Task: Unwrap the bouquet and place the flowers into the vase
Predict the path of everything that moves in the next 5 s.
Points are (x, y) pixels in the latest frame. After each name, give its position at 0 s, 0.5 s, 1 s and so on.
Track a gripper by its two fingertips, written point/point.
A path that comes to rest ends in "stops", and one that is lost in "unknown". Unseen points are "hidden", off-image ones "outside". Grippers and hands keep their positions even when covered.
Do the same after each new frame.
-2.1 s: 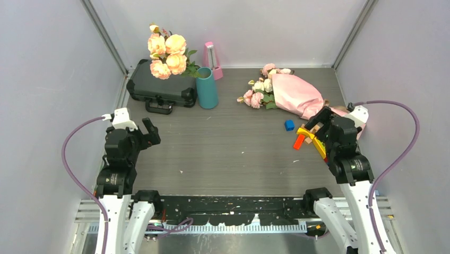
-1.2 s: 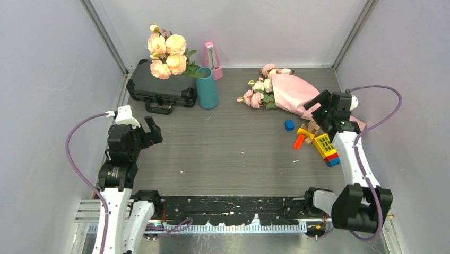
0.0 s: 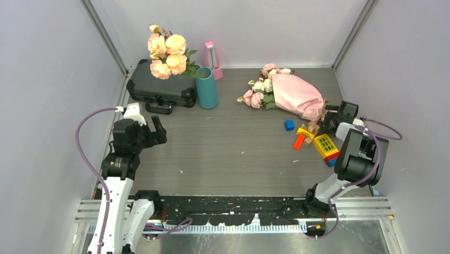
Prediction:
pink-wrapped flower bouquet: (294, 96) (294, 95) (293, 93) (293, 91) (293, 90) (293, 91) (278, 102) (273, 104) stops
tan ribbon: (322, 116) (320, 116) (321, 115) (322, 114) (323, 113) (324, 110) (304, 127) (297, 133) stops
robot's left gripper: (143, 134)/(165, 130) (143, 135)/(165, 130) (143, 135)/(165, 130) (142, 135)/(164, 130) (142, 135)/(164, 130) (143, 134)/(165, 130) (146, 134)/(167, 131) (147, 134)/(169, 131) (150, 134)/(171, 132) (153, 134)/(174, 133) (154, 134)/(175, 133)
robot's right gripper: (326, 109)/(323, 124) (323, 106)/(320, 118) (324, 102)/(320, 115) (324, 102)/(322, 109) (329, 97)/(328, 101) (329, 97)/(328, 101) (306, 113)/(306, 118) (306, 115)/(311, 132) (302, 113)/(321, 123) (307, 122)/(330, 121) (304, 123)/(324, 114)

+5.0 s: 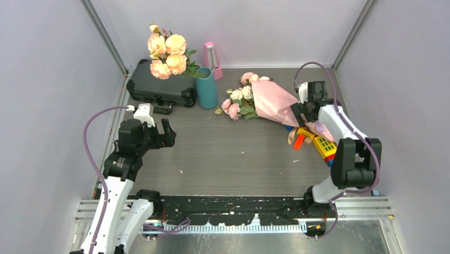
pink-wrapped flower bouquet: (274, 106) (273, 105) (275, 102) (279, 97) (286, 86) (289, 76) (281, 70) (270, 67) (262, 67) (255, 69) (252, 70)
tan ribbon: (296, 135) (295, 131) (291, 128) (287, 126) (286, 118) (277, 115) (260, 116) (255, 118) (250, 126) (249, 134) (249, 137)
small blue block: (289, 125) hidden hidden (283, 120) (283, 118) (283, 118) hidden hidden (283, 118) hidden hidden
robot's left gripper: (154, 134)/(175, 133) (153, 134)/(175, 133) (154, 134)/(175, 133) (155, 134)/(176, 134) (159, 134)/(180, 134) (175, 135)/(191, 134) (226, 142)/(240, 149) (243, 124)/(258, 132) (247, 117)/(262, 125) (248, 113)/(264, 121) (249, 115)/(262, 119)
robot's right gripper: (303, 123)/(322, 114) (296, 124)/(312, 115) (297, 123)/(306, 118) (299, 119)/(300, 118) (302, 111)/(304, 110) (293, 111)/(294, 112) (276, 114)/(277, 115) (269, 117)/(269, 117) (265, 121)/(265, 121) (262, 125)/(262, 124) (261, 126)/(260, 125)

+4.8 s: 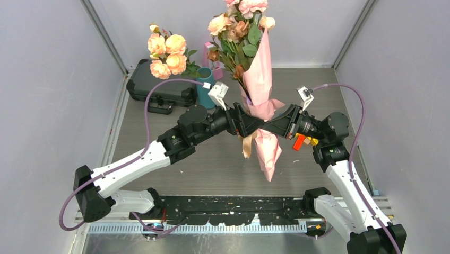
pink-wrapped flower bouquet: (253, 69) (251, 72) (249, 84) (245, 117) (243, 133) (244, 138) stops
tan ribbon: (250, 137) (248, 136) (247, 140) (234, 146) (228, 158) (230, 166) (230, 163) (231, 161) stops
robot's left gripper: (249, 114)/(263, 119) (255, 117)/(258, 117) (255, 121)/(255, 121) (240, 134)/(240, 134) (235, 147)/(236, 147) (236, 155)/(236, 156) (232, 147)/(248, 162) (214, 132)/(230, 141) (217, 140)/(232, 148) (222, 149)/(236, 153) (233, 146)/(238, 147)
robot's right gripper: (261, 126)/(261, 125) (260, 127)/(260, 126) (260, 130)/(260, 128) (262, 134)/(267, 132) (269, 134)/(277, 136) (273, 136)/(283, 141) (272, 139)/(283, 145) (264, 143)/(273, 150) (248, 149)/(256, 154) (248, 148)/(255, 152) (251, 150)/(253, 151)

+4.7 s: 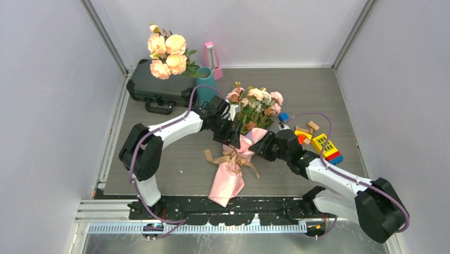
pink-wrapped flower bouquet: (244, 138) (244, 138) (249, 127) stops
tan ribbon: (232, 161) (234, 160) (238, 147) stops
robot's left gripper: (229, 145)/(240, 147) (237, 147)/(237, 147) (243, 136)/(244, 136) (239, 129)/(251, 132) (220, 128)/(235, 139) (217, 150)/(229, 157) (214, 149)/(224, 154) (214, 151)/(224, 155) (213, 150)/(223, 154) (217, 151)/(224, 154) (218, 152)/(222, 154)
robot's right gripper: (250, 148)/(255, 152) (251, 151)/(251, 152) (254, 142)/(254, 143) (252, 136)/(260, 141) (261, 139)/(274, 143) (260, 152)/(271, 155) (260, 153)/(270, 156) stops

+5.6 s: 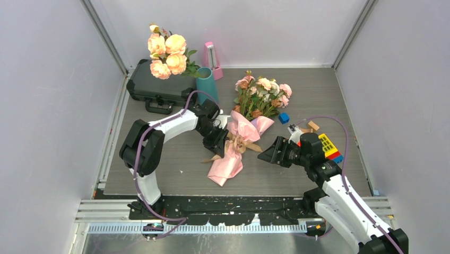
robot's left gripper: (220, 155)/(224, 156) (222, 156)/(223, 156) (218, 150)/(219, 151) stops
robot's right gripper: (258, 156)/(268, 159) (258, 156)/(268, 159) (259, 155)/(269, 158) (260, 152)/(272, 155) (255, 148)/(265, 149) (250, 149)/(260, 149) (246, 154)/(249, 154) (251, 149)/(259, 148) (250, 149)/(262, 147) (245, 151)/(257, 147) (242, 147)/(253, 142)

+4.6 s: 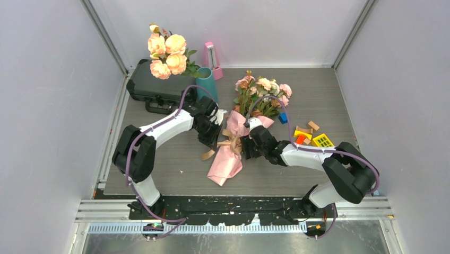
robot's left gripper: (216, 149)/(216, 149) (216, 150)/(216, 150) (216, 150)/(216, 150) (216, 150)/(216, 150) (216, 150)/(216, 150) (215, 150)/(215, 150) (213, 150)/(213, 150) (211, 149)/(212, 149) (210, 148)/(211, 148) (208, 146)/(209, 147) (206, 144)/(207, 144)
robot's right gripper: (244, 151)/(256, 146) (245, 146)/(253, 142) (250, 143)/(250, 142) (254, 145)/(254, 145) (256, 148)/(256, 148) (257, 149)/(257, 149) (261, 147)/(261, 147) (265, 145)/(265, 145) (270, 144)/(270, 144) (275, 143)/(275, 143) (280, 141)/(280, 141)

